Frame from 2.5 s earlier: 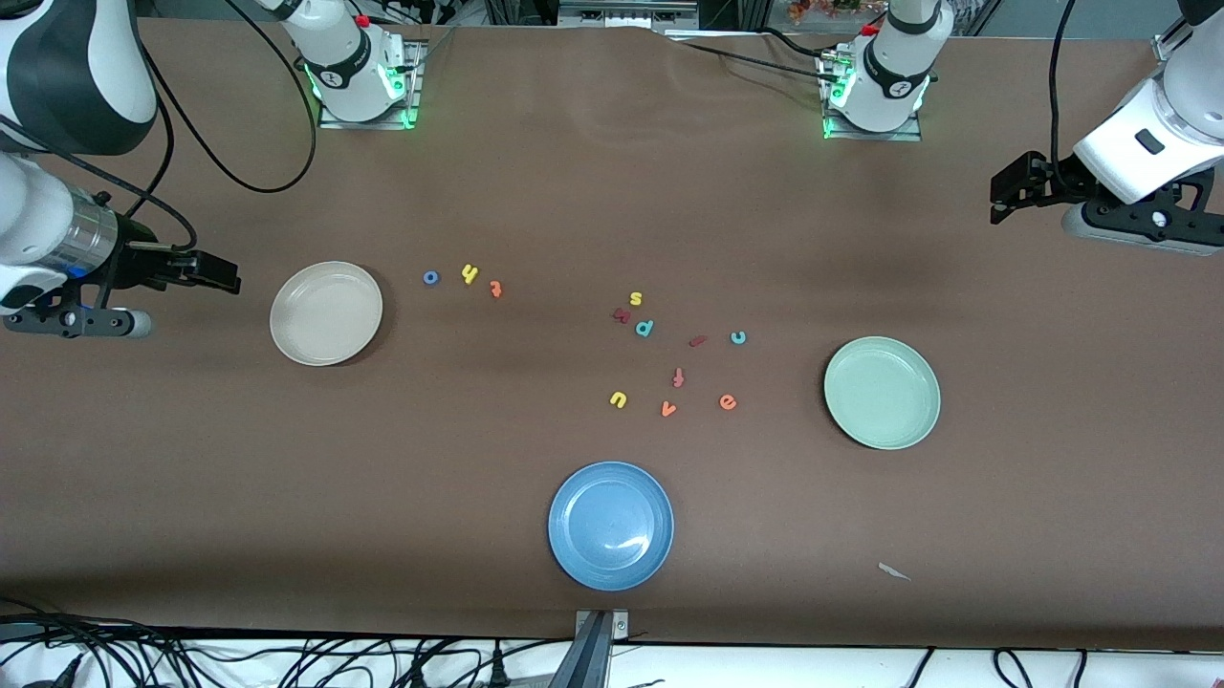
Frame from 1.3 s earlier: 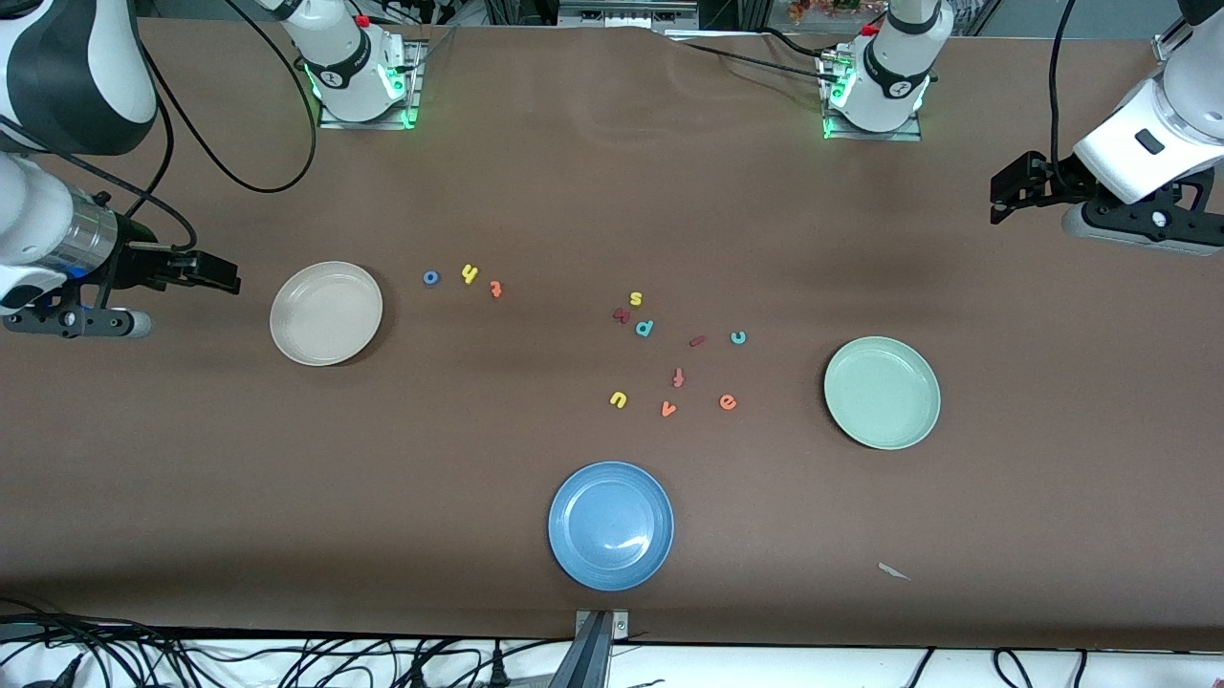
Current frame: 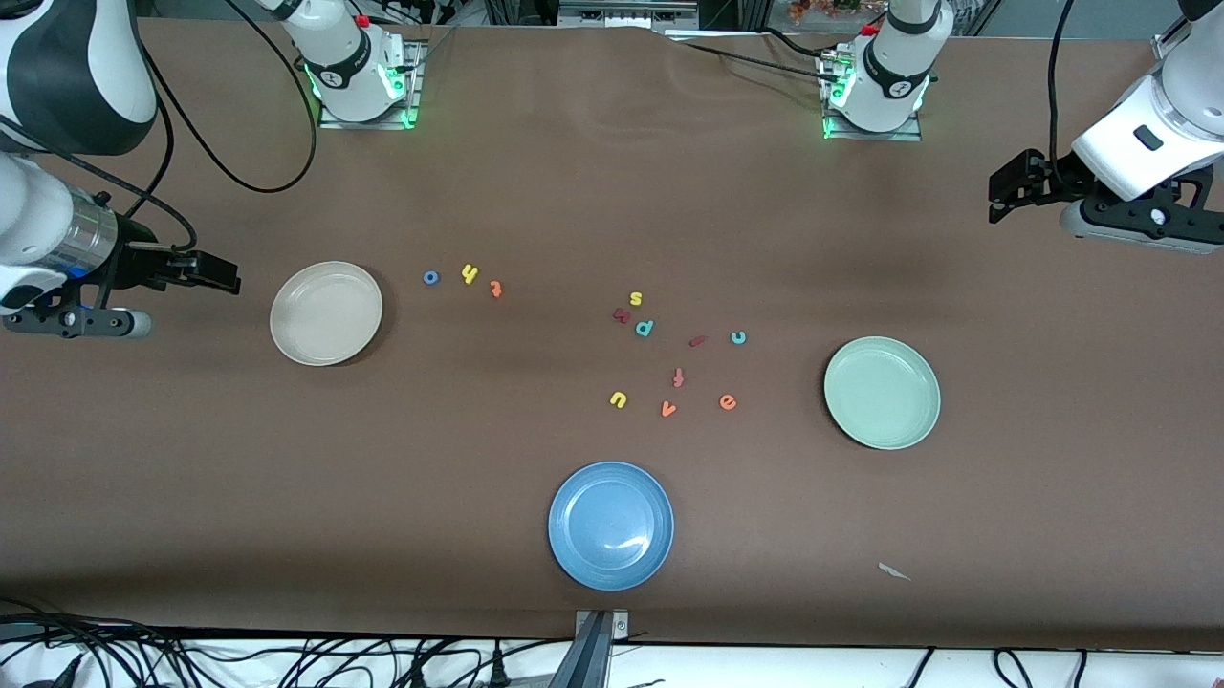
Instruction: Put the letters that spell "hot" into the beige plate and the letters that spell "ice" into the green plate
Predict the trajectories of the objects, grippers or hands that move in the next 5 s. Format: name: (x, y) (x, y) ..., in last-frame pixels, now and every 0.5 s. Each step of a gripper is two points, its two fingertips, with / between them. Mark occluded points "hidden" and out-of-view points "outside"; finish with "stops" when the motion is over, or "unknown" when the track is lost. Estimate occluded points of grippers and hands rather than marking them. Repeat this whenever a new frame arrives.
robot's left gripper: (994, 215)/(1073, 228) (994, 215)/(1073, 228) (994, 215)/(1073, 228) (994, 215)/(1073, 228) (994, 215)/(1073, 228) (994, 215)/(1073, 228) (994, 214)/(1073, 228) (994, 214)/(1073, 228) (990, 216)/(1068, 230) (936, 228)/(1006, 247) (825, 272)/(884, 297)
robot's right gripper: (169, 285)/(236, 288) (170, 285)/(236, 288) (170, 285)/(236, 288) (170, 285)/(236, 288) (169, 285)/(235, 288) (169, 285)/(235, 288) (169, 285)/(235, 288) (169, 285)/(235, 288) (169, 285)/(236, 287) (180, 285)/(246, 286) (295, 275)/(359, 286)

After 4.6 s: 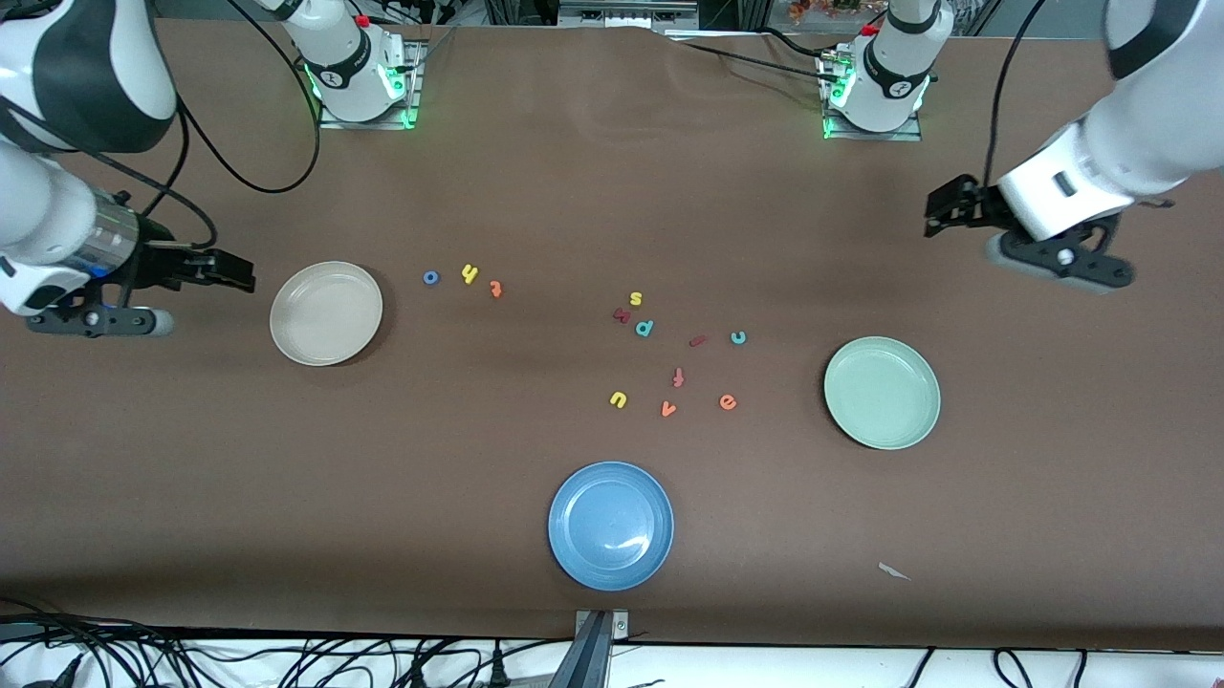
robot's left gripper: (926, 231)/(995, 251) (814, 283)/(872, 308) (757, 389)/(808, 410) (699, 387)/(743, 413) (709, 393)/(748, 421) (712, 390)/(743, 414) (719, 396)/(734, 409) (723, 394)/(735, 404) (781, 382)/(794, 393) (849, 385)/(862, 398) (826, 372)/(858, 402)
robot's right gripper: (187, 284)/(253, 286) (309, 274)/(372, 287) (379, 271)/(432, 293) (415, 269)/(460, 288) (441, 262)/(478, 283) (448, 264)/(482, 284) (451, 263)/(480, 281) (455, 261)/(483, 278) (460, 265)/(481, 278) stops

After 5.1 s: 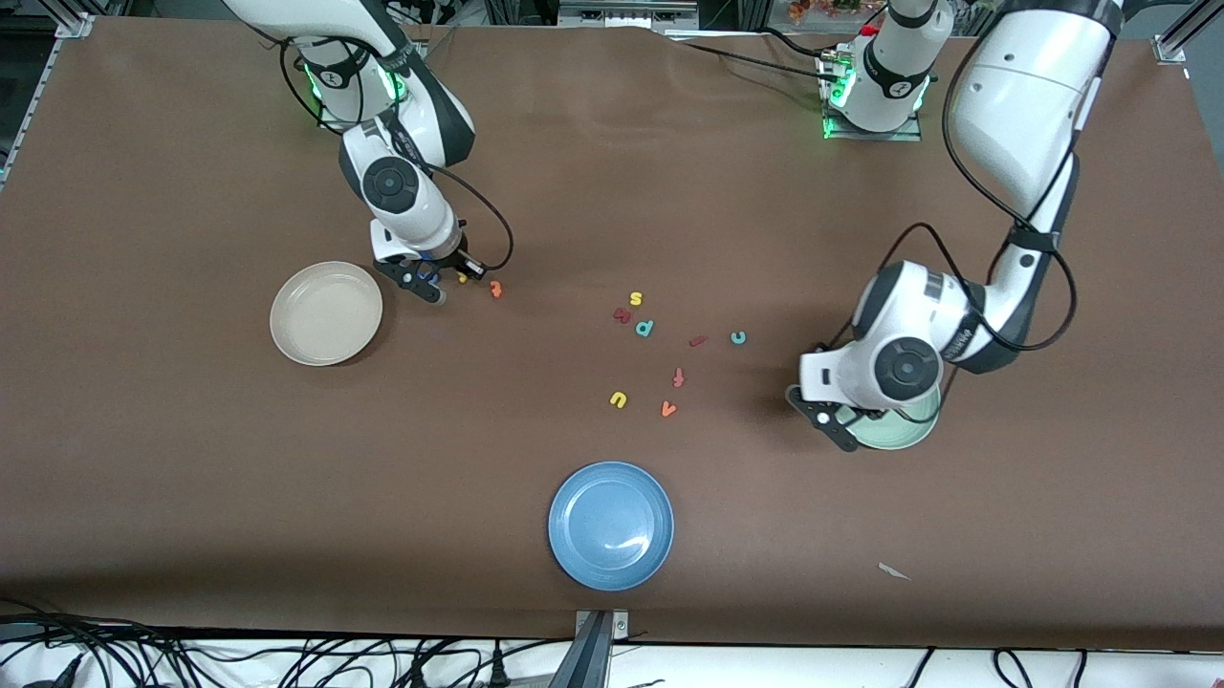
yellow letter h: (461, 275) hidden hidden hidden (312, 302) stops
robot's left gripper: (815, 365)/(852, 399) (735, 334)/(782, 356) (714, 331)/(762, 340) (720, 328)/(750, 330) (724, 331)/(750, 332) (727, 332)/(745, 333) (728, 333)/(742, 334) (762, 332)/(777, 334) (842, 354)/(857, 360) (849, 355)/(871, 365) (793, 339)/(842, 357)
robot's right gripper: (459, 267)/(470, 273) (401, 275)/(413, 280) (326, 287)/(339, 290) (300, 297)/(314, 299) (290, 300)/(322, 304) (333, 286)/(379, 298) (379, 278)/(423, 296) (403, 277)/(443, 295) (408, 273)/(442, 289) stops

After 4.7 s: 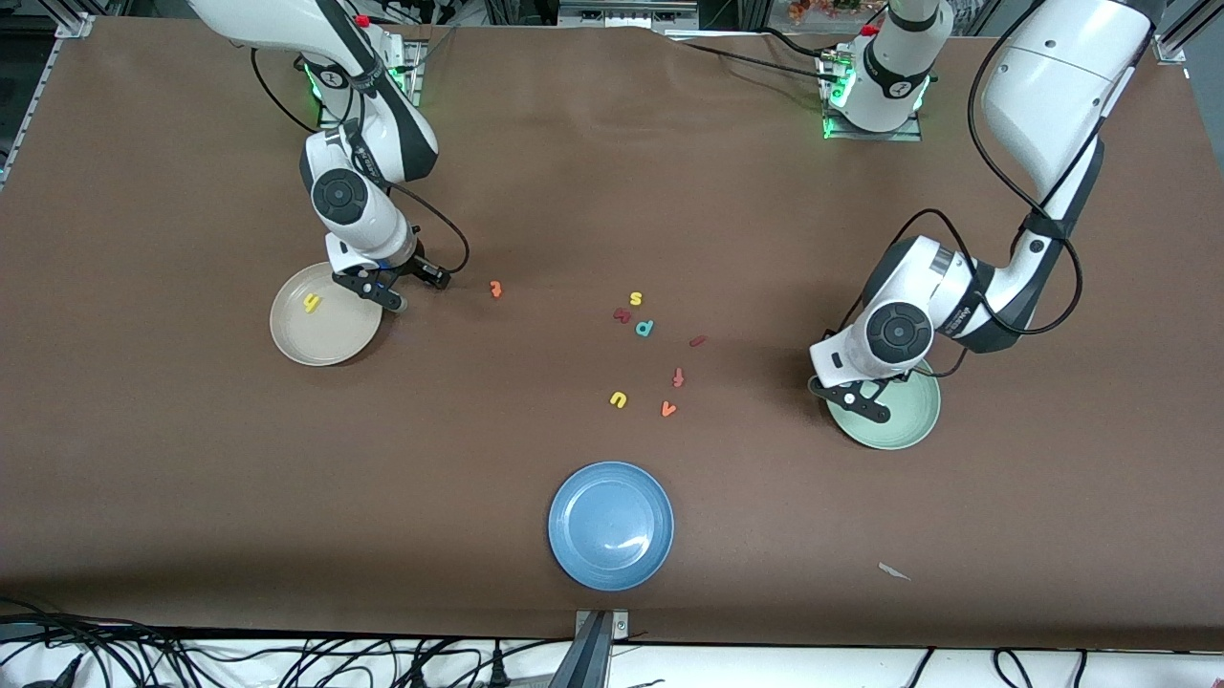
robot's left gripper: (839, 352)/(874, 368) (762, 329)/(811, 347) (690, 307)/(731, 335) (687, 317)/(715, 343) (695, 326)/(714, 346) (696, 334)/(706, 344) (718, 346)/(722, 350) (817, 378)/(821, 382) (880, 387)/(886, 392) (866, 377)/(894, 404) (878, 362)/(923, 398)
robot's right gripper: (410, 269)/(440, 284) (412, 272)/(441, 286) (416, 272)/(444, 285) (420, 275)/(442, 285) (425, 277)/(440, 284) (426, 276)/(438, 282) (406, 274)/(419, 280) (334, 284)/(348, 288) (325, 289)/(340, 291) (317, 288)/(360, 294) (392, 279)/(442, 274)

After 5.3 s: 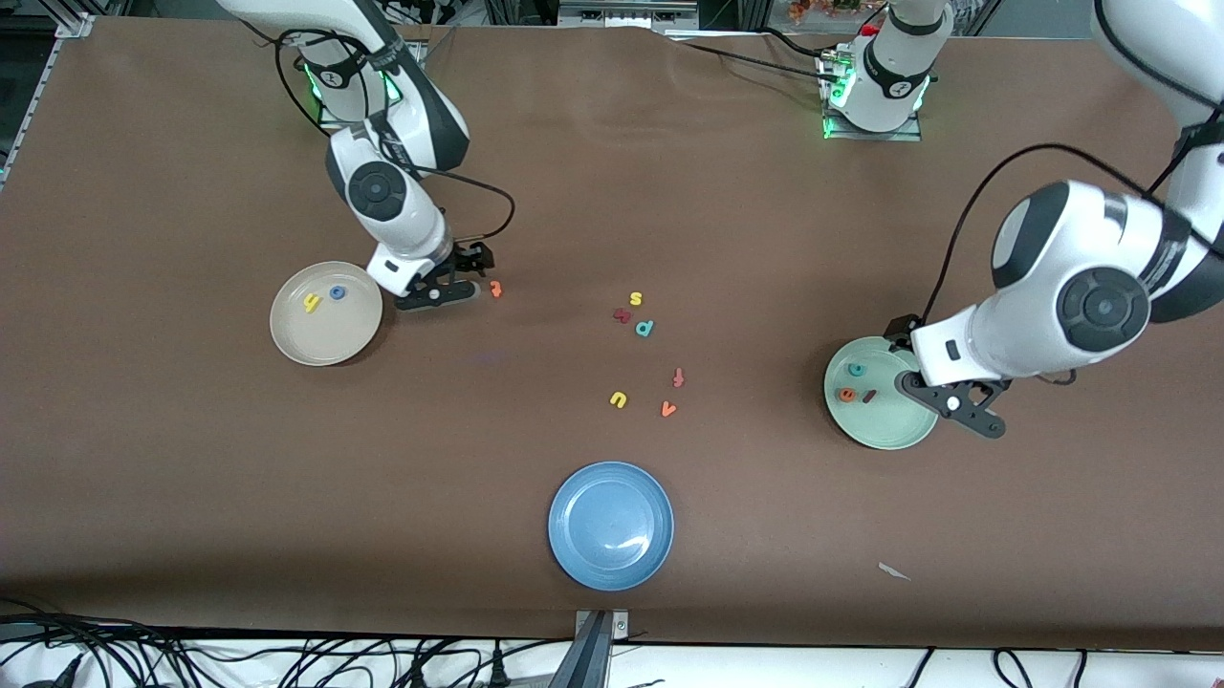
orange letter t: (495, 289) hidden hidden hidden hidden hidden hidden (334, 311) (335, 320) stops
robot's left gripper: (896, 346)/(951, 378) (917, 318)/(984, 341) (1003, 320)/(1075, 332) (1012, 276)/(1090, 282) (1011, 266)/(1086, 271) (985, 218)/(1061, 225) (993, 226)/(1068, 232) (980, 247)/(1053, 253) (983, 238)/(1059, 245) (969, 246)/(1042, 254) (973, 247)/(1046, 255)
robot's right gripper: (431, 281)/(479, 272) (463, 285)/(509, 273) (480, 285)/(516, 278) (492, 286)/(507, 283) (495, 286)/(504, 285) (468, 288)/(477, 287) (381, 291)/(391, 292) (334, 305)/(343, 306) (335, 311)/(346, 312) (294, 315)/(343, 321) (218, 302)/(281, 313)

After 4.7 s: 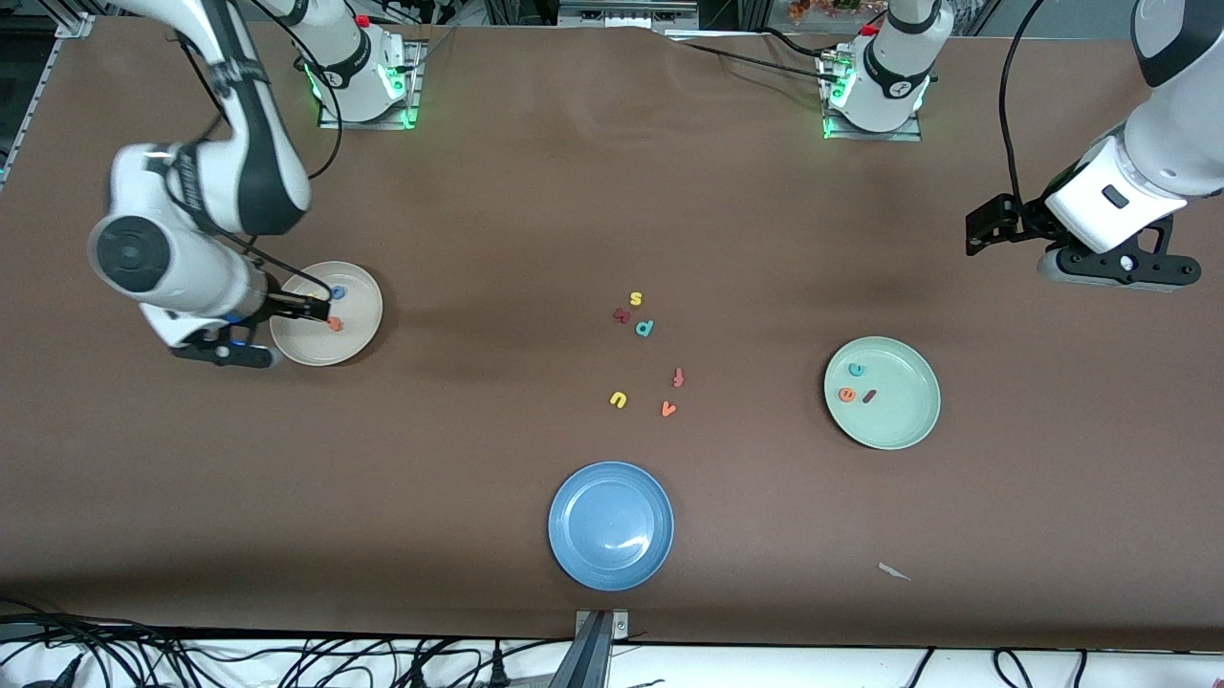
robot's right gripper: (261, 306)/(318, 315) (201, 302)/(266, 314) (168, 297)/(233, 310) (146, 287)/(214, 297) (142, 285)/(210, 295) (135, 283)/(204, 293) (152, 297)/(219, 307) (160, 299)/(226, 308) stops

